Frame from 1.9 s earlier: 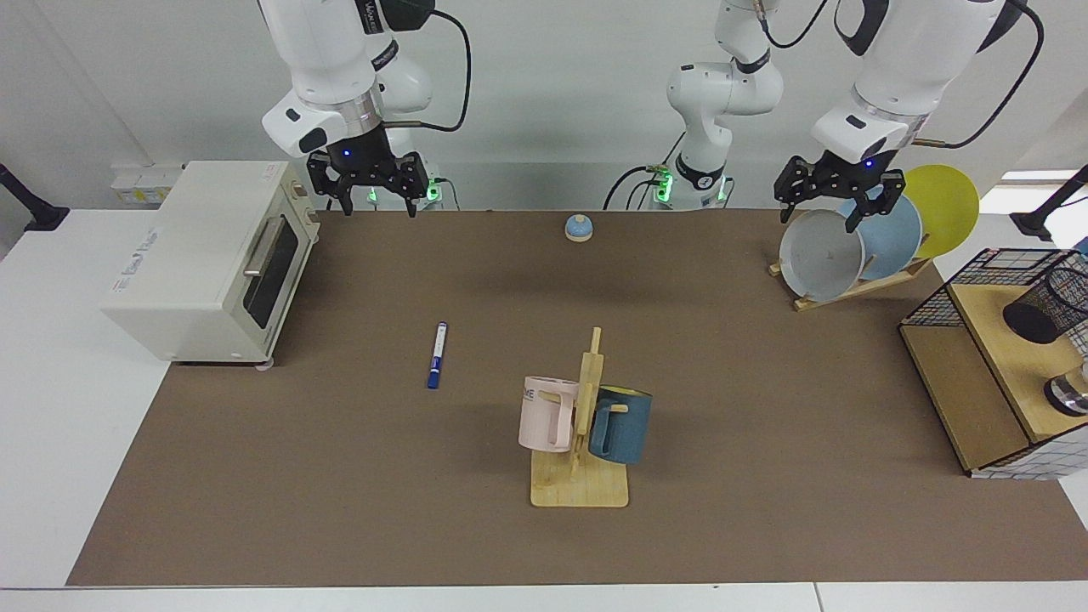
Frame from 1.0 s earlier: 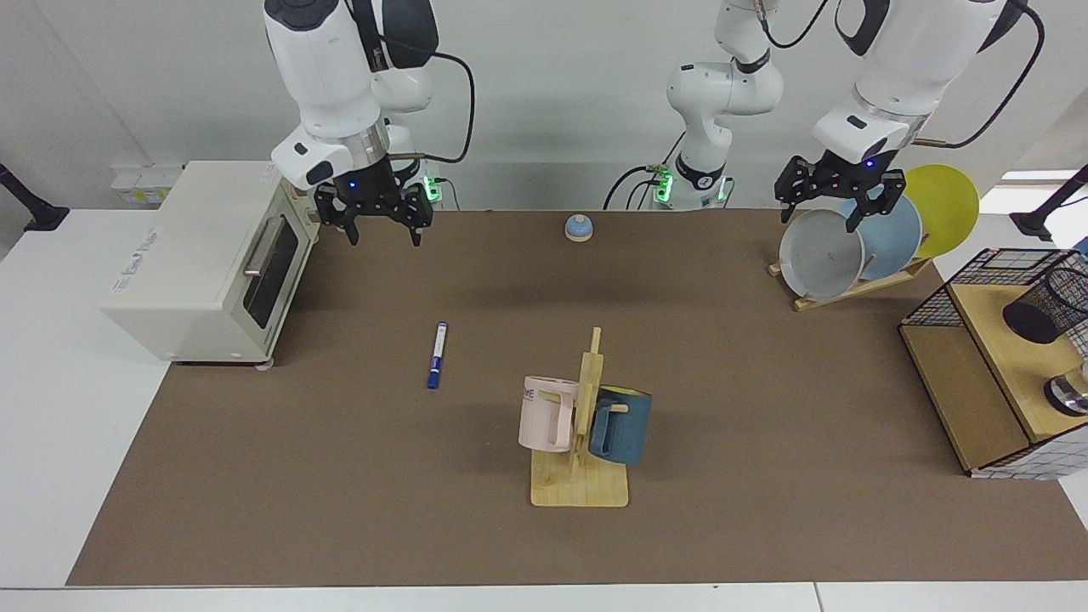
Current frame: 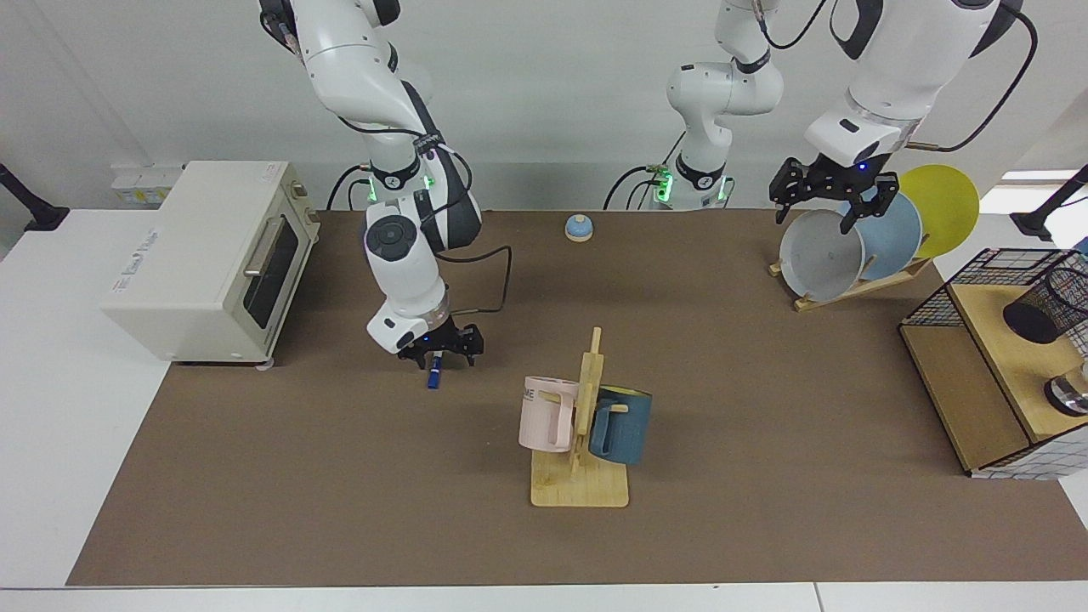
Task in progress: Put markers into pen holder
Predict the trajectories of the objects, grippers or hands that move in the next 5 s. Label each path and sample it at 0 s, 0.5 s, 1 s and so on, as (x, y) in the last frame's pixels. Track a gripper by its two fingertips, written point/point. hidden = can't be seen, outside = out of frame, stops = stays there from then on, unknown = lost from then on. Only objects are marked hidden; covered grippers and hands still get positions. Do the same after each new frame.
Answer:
blue and white marker: (437, 355) (437, 355) (437, 355) (429, 357) (427, 359) (426, 328) (461, 270) (535, 244) (594, 242) (619, 244) (620, 247)
robot's left gripper: (780, 222)/(841, 230) (777, 221)/(837, 231) (775, 221)/(835, 231) (775, 221)/(835, 231) (775, 221)/(835, 230) (766, 218)/(826, 229) (765, 219)/(826, 235) (760, 214)/(809, 248) (696, 213)/(724, 256) (648, 220)/(670, 260) (628, 226)/(646, 260)
robot's right gripper: (425, 366)/(470, 363) (415, 373)/(457, 371) (412, 367)/(449, 367) (421, 364)/(437, 364) (424, 367)/(432, 367) (412, 338)/(421, 338) (451, 275)/(459, 277) (531, 240)/(537, 245) (590, 241)/(595, 246) (613, 249)/(617, 254) (611, 251)/(615, 256)

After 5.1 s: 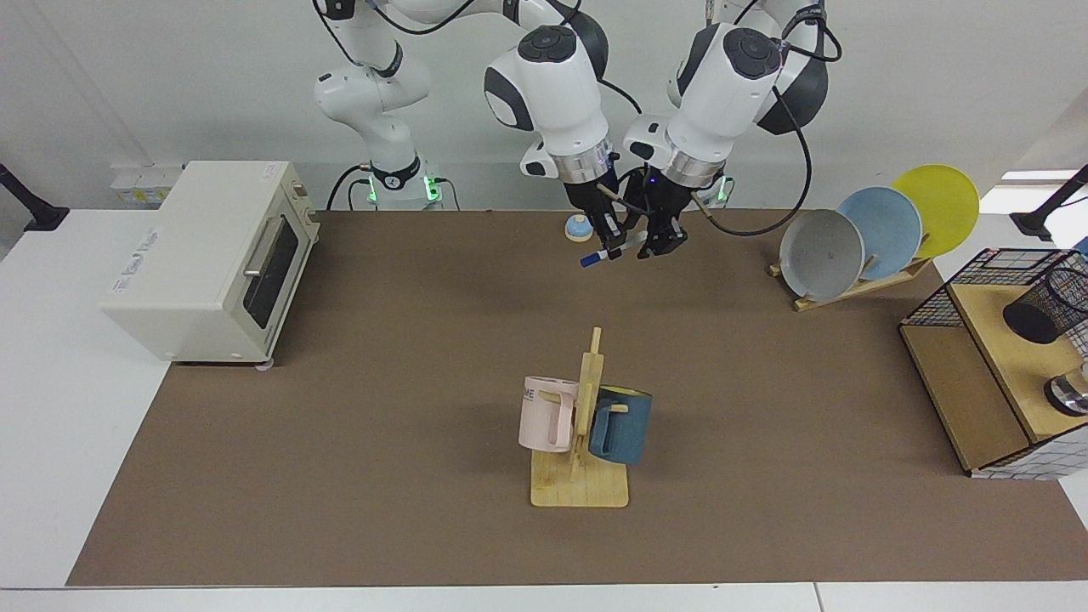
blue and white marker: (619, 248) (619, 249) (630, 256) (699, 270) (808, 288) (928, 265) (1044, 215) (1081, 207) hidden hidden hidden
robot's left gripper: (626, 231)/(641, 258) (626, 245)/(631, 252) (628, 247)/(633, 255) (692, 268)/(698, 274) (812, 280)/(820, 285) (936, 252)/(946, 257) (1079, 184)/outside outside outside outside outside
robot's right gripper: (611, 251)/(615, 256) (610, 253)/(614, 259) (601, 257)/(607, 266) (517, 260)/(547, 288) (438, 270)/(485, 285) (386, 267)/(442, 271) (348, 246)/(407, 249) (329, 210)/(388, 216) (331, 206)/(388, 212) (335, 212)/(391, 217) (344, 225)/(399, 228)

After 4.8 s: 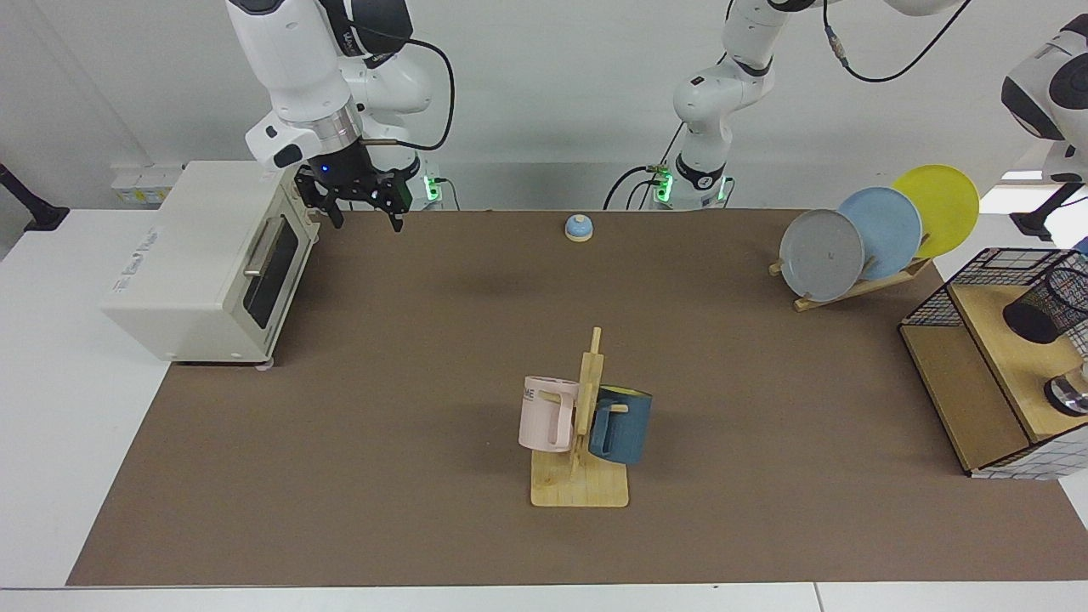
blue and white marker: hidden (1085, 274) (1082, 275) (1074, 279) (1060, 290) (1054, 296) stops
robot's left gripper: outside outside outside outside (1080, 276)/(1086, 283) (1074, 277)/(1080, 284) (1076, 282)/(1083, 289) (1086, 284)/outside (1084, 279)/outside outside outside

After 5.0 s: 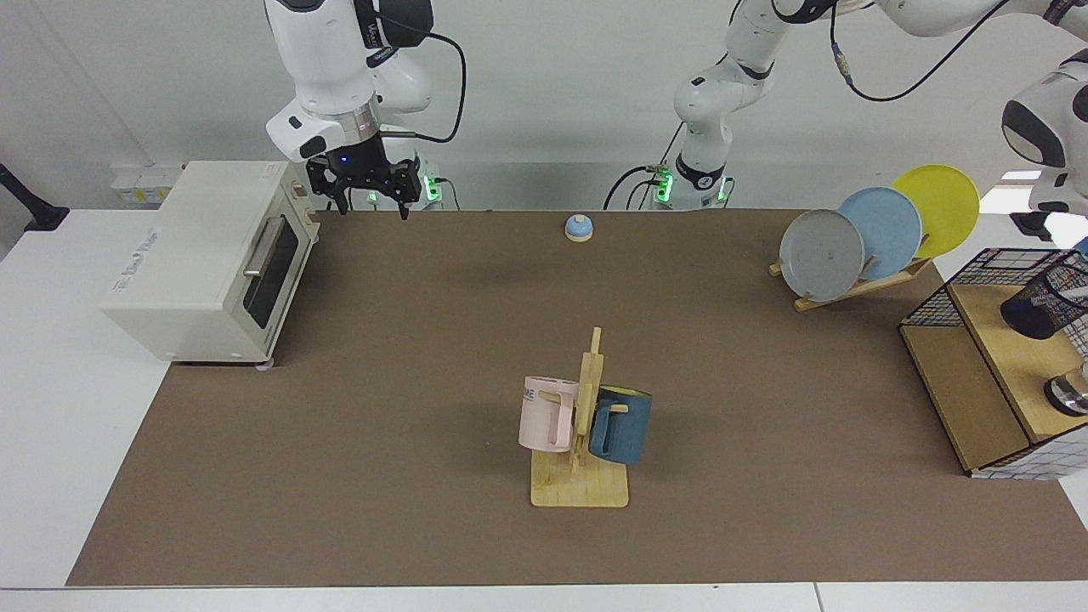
robot's left gripper: outside outside (1041, 197)/outside (1010, 201)/(1082, 227) (932, 205)/(1002, 228) (814, 208)/(879, 227) (792, 208)/(855, 219) (804, 207)/(867, 217) (802, 222)/(862, 231) stops

